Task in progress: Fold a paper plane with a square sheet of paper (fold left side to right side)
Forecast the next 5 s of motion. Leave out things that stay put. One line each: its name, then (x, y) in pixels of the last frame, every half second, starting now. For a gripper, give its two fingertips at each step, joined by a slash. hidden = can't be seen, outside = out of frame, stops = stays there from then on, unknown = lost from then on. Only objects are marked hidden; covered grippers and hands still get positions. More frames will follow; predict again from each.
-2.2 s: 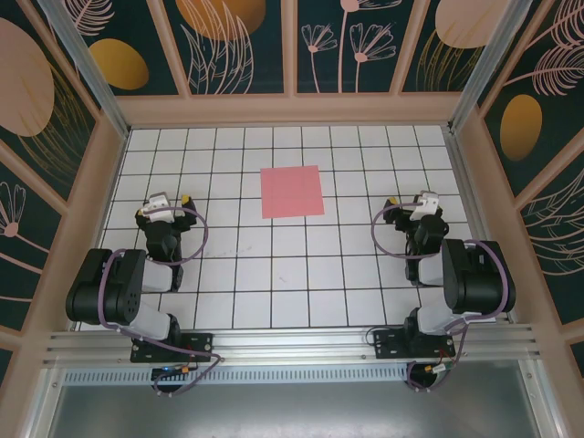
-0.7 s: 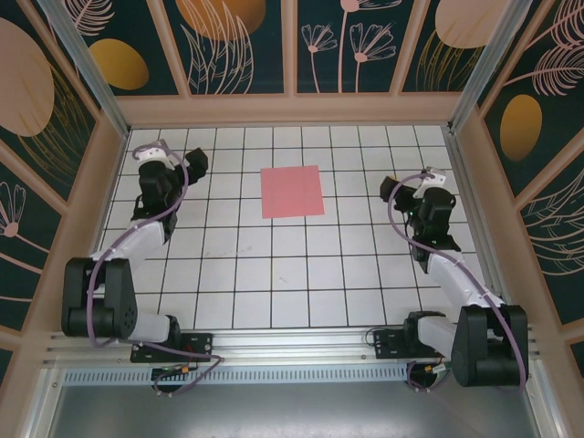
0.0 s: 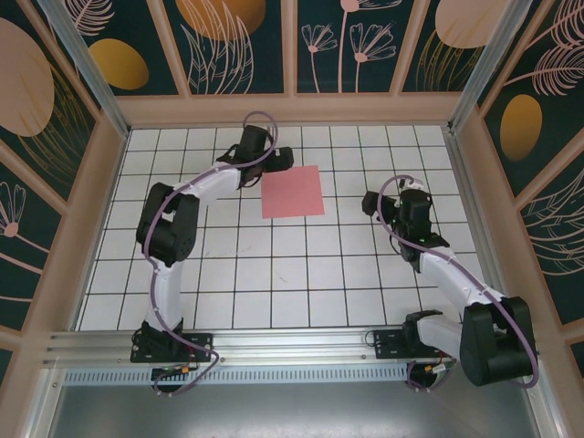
pink square paper sheet: (292, 192) (293, 192) (296, 200) (297, 209) (298, 215) (298, 215) (299, 215) (296, 221) stops
robot's left gripper: (259, 160)/(286, 156) (265, 177)/(292, 175) (267, 187)/(294, 186) (269, 213)/(297, 215) (262, 203)/(291, 203) (234, 208)/(263, 205) (232, 208)/(262, 203) (235, 206)/(264, 201) (246, 214)/(274, 210) (256, 228)/(283, 223) (258, 229)/(285, 225)
robot's right gripper: (371, 195)/(399, 204) (369, 196)/(397, 205) (366, 197)/(395, 206) (361, 200)/(388, 209) (337, 204)/(363, 209) (306, 201)/(332, 200) (310, 213)/(335, 213) (303, 236)/(327, 236) (305, 229)/(329, 232) (301, 199)/(325, 202) (303, 201)/(328, 204)

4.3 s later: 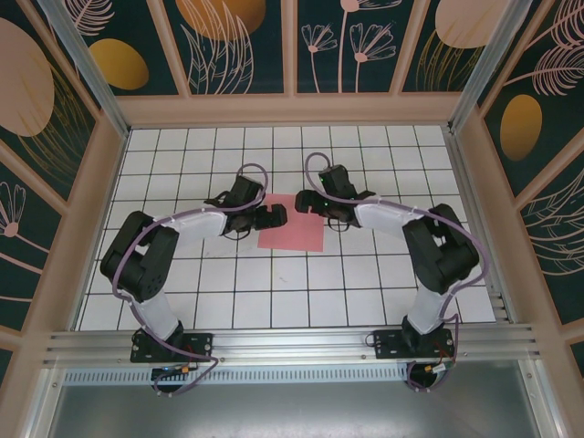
pink square paper sheet: (292, 223) (292, 223) (292, 223) (293, 221) (292, 220) (303, 220) (329, 198) (320, 183) (309, 184) (315, 183) (317, 184)
robot's left gripper: (255, 222)/(282, 218) (256, 228)/(283, 223) (263, 230)/(289, 226) (265, 233)/(292, 229) (266, 232)/(293, 229) (260, 217)/(287, 213) (254, 189)/(277, 184) (274, 160)/(288, 165) (281, 161)/(290, 170) (278, 171)/(289, 177) (266, 164)/(282, 172)
robot's right gripper: (301, 203)/(327, 206) (302, 201)/(327, 204) (303, 201)/(328, 204) (300, 202)/(324, 206) (291, 212)/(308, 215) (304, 213)/(310, 215) (323, 189)/(326, 189) (322, 178)/(323, 175) (316, 179)/(317, 175) stops

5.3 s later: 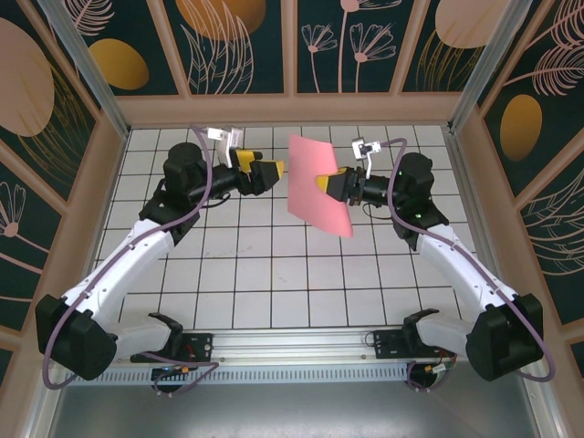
pink square paper sheet: (317, 185) (310, 182) (301, 181) (296, 181) (295, 180) (293, 179) (291, 184) (291, 196) (290, 208) (287, 220) (285, 228)
robot's left gripper: (262, 155)/(281, 164) (263, 160)/(283, 169) (265, 159)/(280, 172) (268, 159)/(281, 174) (271, 162)/(283, 178) (268, 160)/(281, 174) (271, 164)/(276, 170) (273, 170)/(273, 171) (270, 193)/(270, 193) (265, 218)/(265, 218) (265, 217)/(265, 217)
robot's right gripper: (317, 180)/(319, 177) (313, 177)/(314, 173) (302, 177)/(302, 172) (301, 178)/(301, 173) (300, 177)/(300, 172) (298, 176)/(298, 172) (302, 170)/(302, 167) (302, 173)/(304, 167) (322, 178)/(337, 178) (309, 204)/(324, 208) (298, 215)/(308, 219)

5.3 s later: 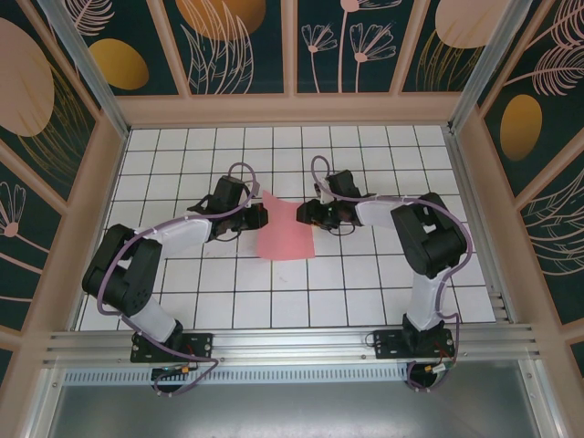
robot's left gripper: (266, 217)/(267, 217) (273, 216)/(280, 214) (280, 218)/(288, 215) (283, 216)/(291, 213) (284, 216)/(291, 214) (283, 216)/(291, 213) (271, 211)/(282, 209) (277, 224)/(290, 222) stops
robot's right gripper: (297, 218)/(307, 221) (297, 220)/(308, 223) (297, 216)/(308, 221) (302, 205)/(311, 210) (295, 210)/(301, 214) (294, 212)/(295, 212) (301, 213)/(302, 213) (306, 216)/(307, 216) (308, 216)/(309, 216) (316, 210)/(326, 213) (326, 211)/(336, 215)

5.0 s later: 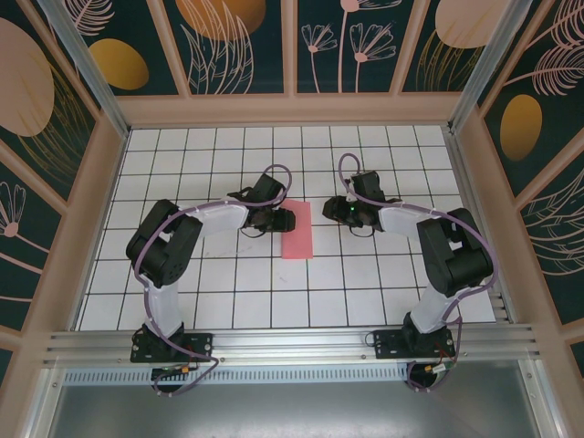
robot's left gripper: (277, 225)/(291, 225) (278, 225)/(291, 225) (278, 225)/(291, 225) (278, 225)/(291, 225) (277, 225)/(291, 225) (277, 225)/(291, 225) (279, 206)/(293, 206) (290, 217)/(302, 217) (286, 228)/(297, 228) stops
robot's right gripper: (326, 211)/(336, 215) (326, 212)/(336, 216) (323, 214)/(333, 217) (316, 218)/(322, 220) (306, 224)/(309, 224) (306, 226)/(309, 227) (306, 226)/(309, 227) (306, 226)/(309, 227) (306, 226)/(309, 227) (307, 222)/(310, 223) (298, 205)/(300, 205)

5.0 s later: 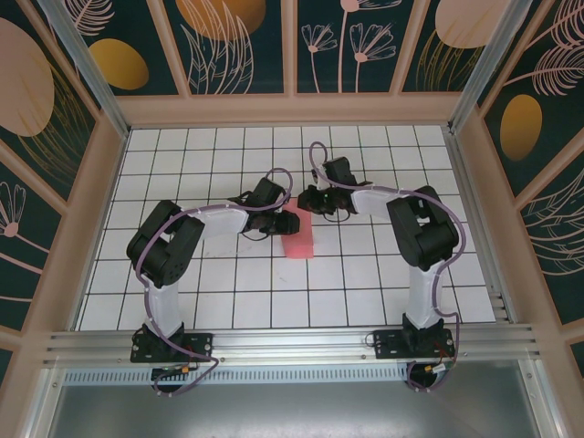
robot's left gripper: (286, 228)/(297, 228) (286, 228)/(297, 228) (284, 233)/(294, 234) (285, 237)/(295, 239) (287, 227)/(298, 229) (289, 237)/(299, 238) (289, 240)/(299, 241) (287, 244)/(296, 246) (288, 246)/(298, 249) (290, 254)/(300, 257) (287, 264)/(296, 267)

